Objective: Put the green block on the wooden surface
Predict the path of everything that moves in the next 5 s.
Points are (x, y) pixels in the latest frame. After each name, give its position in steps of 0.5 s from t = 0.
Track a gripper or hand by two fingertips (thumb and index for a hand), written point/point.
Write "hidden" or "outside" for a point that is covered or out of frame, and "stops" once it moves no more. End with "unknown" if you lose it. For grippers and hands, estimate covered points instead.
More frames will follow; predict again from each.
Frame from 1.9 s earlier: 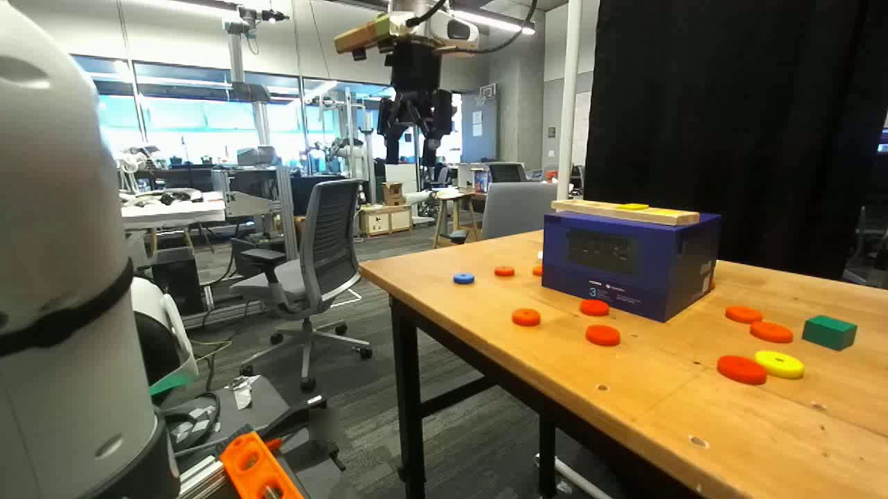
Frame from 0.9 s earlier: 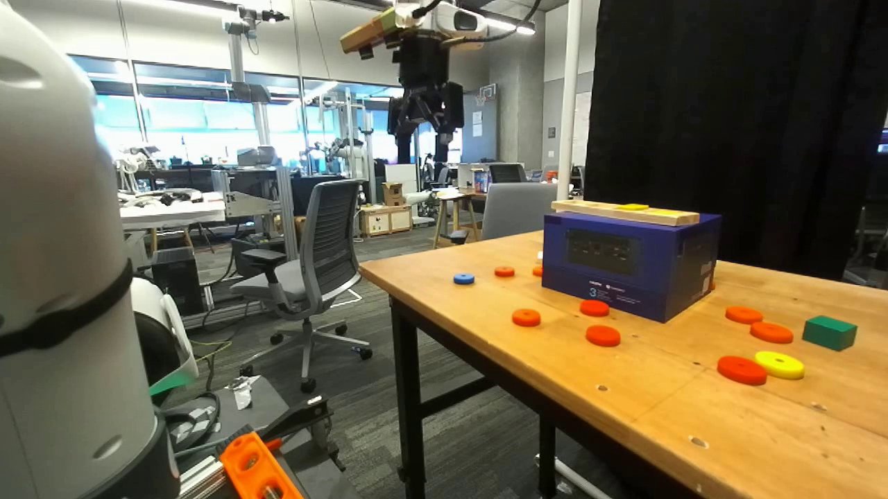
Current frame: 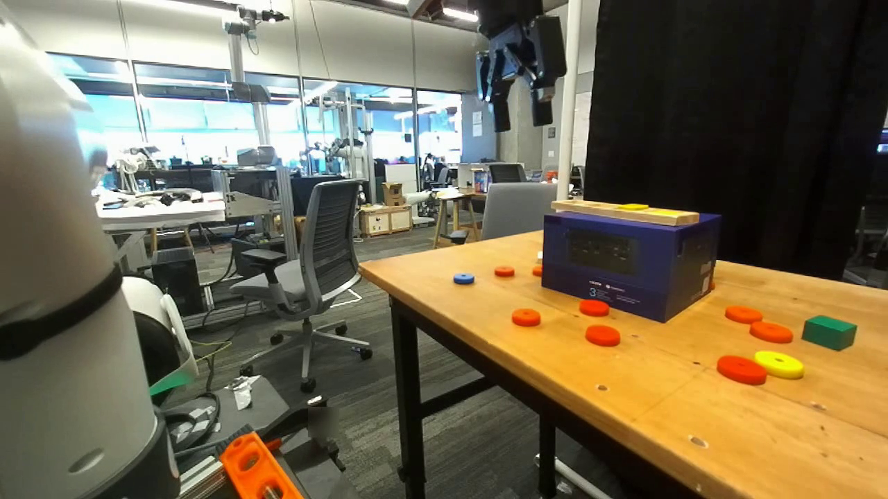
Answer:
human hand: outside outside (136, 180)/(143, 182) (153, 201)/(169, 201) (165, 227)/(182, 227) (173, 242)/(190, 242) (177, 250)/(195, 251) (179, 254)/(196, 256) (180, 264)/(196, 265) (176, 267)/(192, 268) (172, 262)/(189, 264)
gripper: (546, 124)/(507, 131) (619, 142)/(571, 148) (694, 199)/(634, 195) (792, 214)/(708, 208) (816, 243)/(726, 227) (844, 280)/(744, 257) (856, 299)/(754, 273) (874, 307)/(771, 280) (885, 323)/(781, 292) (877, 339)/(780, 306) (847, 339)/(806, 324)

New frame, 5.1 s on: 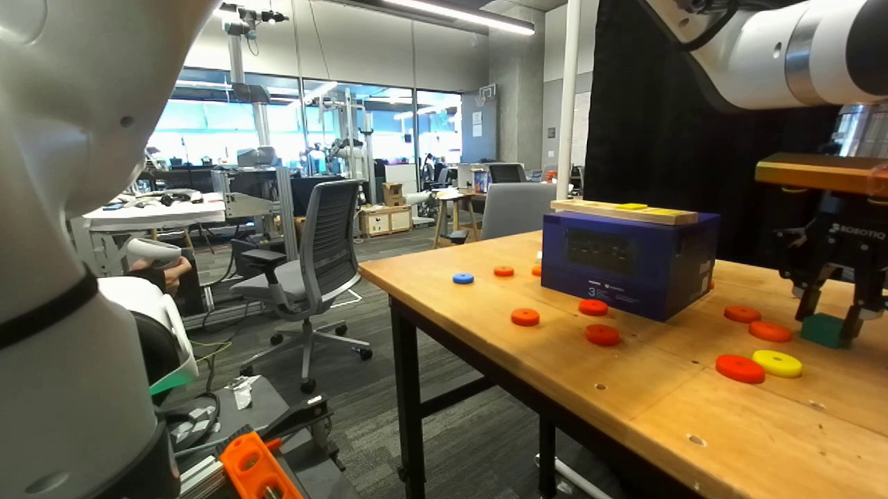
green block: (826, 330) (845, 303) (847, 199) (761, 123) (665, 107) (610, 127) (598, 159) (585, 178) (581, 184) (588, 188) (597, 193)
human hand: (172, 261)/(189, 263) (159, 198)/(177, 200) outside (128, 118)/(139, 122) (129, 131)/(141, 134) (129, 149)/(142, 153) (135, 167)/(148, 170) (140, 173)/(153, 176) (147, 178)/(163, 179) (149, 182)/(164, 184) (150, 186)/(165, 189)
gripper: (848, 339)/(808, 324) (866, 314)/(825, 301) outside/(847, 197) (777, 116)/(744, 116) (672, 103)/(650, 103) (616, 127)/(599, 125) (603, 159)/(587, 154) (589, 182)/(574, 177) (587, 185)/(573, 180) (593, 189)/(579, 184) (604, 194)/(589, 189)

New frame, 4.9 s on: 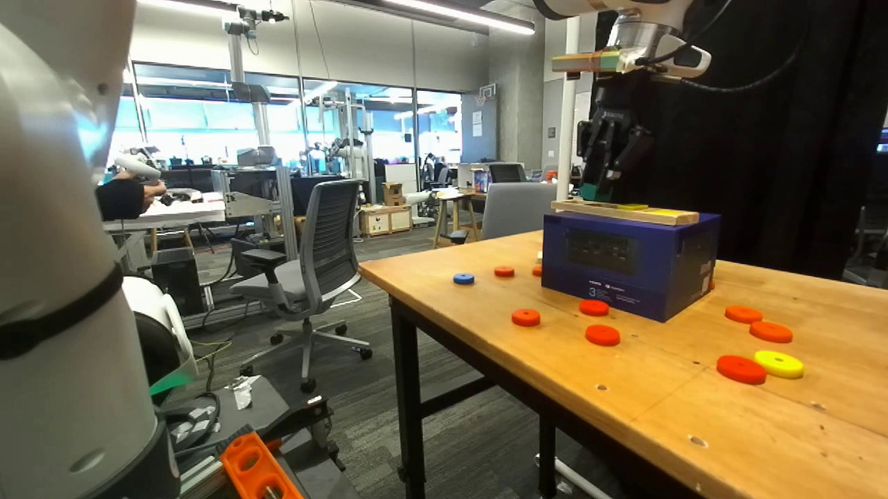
human hand: (150, 186)/(165, 189) (150, 186)/(166, 189) (151, 187)/(166, 189) (151, 187)/(166, 190) (148, 186)/(162, 189) (144, 185)/(158, 188) (141, 174)/(156, 176) (139, 165)/(154, 166) outside outside outside
gripper: (602, 193)/(588, 188) (612, 195)/(597, 190) (614, 195)/(598, 190) (614, 196)/(599, 191) (613, 196)/(597, 190) (612, 196)/(597, 190) (613, 197)/(587, 188) (621, 190)/(582, 178) (620, 132)/(580, 128) (610, 91)/(564, 100) (574, 130)/(528, 131)

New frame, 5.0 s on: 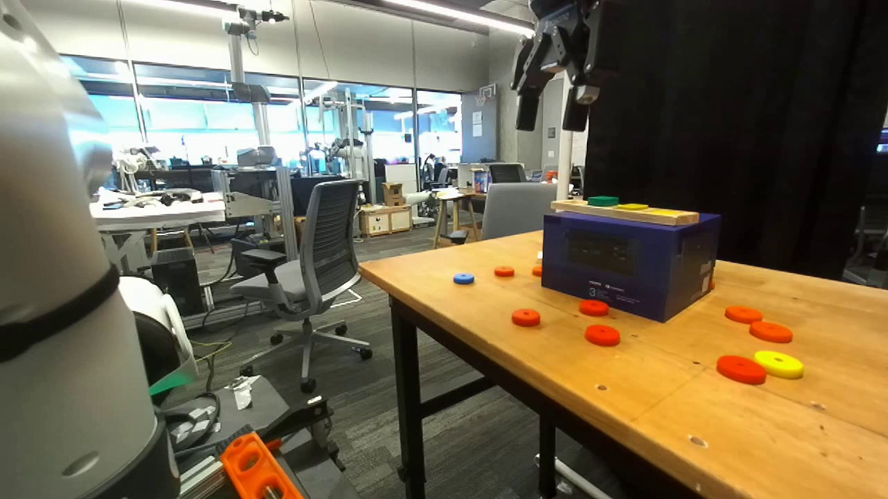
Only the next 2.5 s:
gripper: (574, 130)/(528, 131) (539, 168)/(487, 161) (536, 161)/(478, 162) (543, 137)/(481, 146) stops

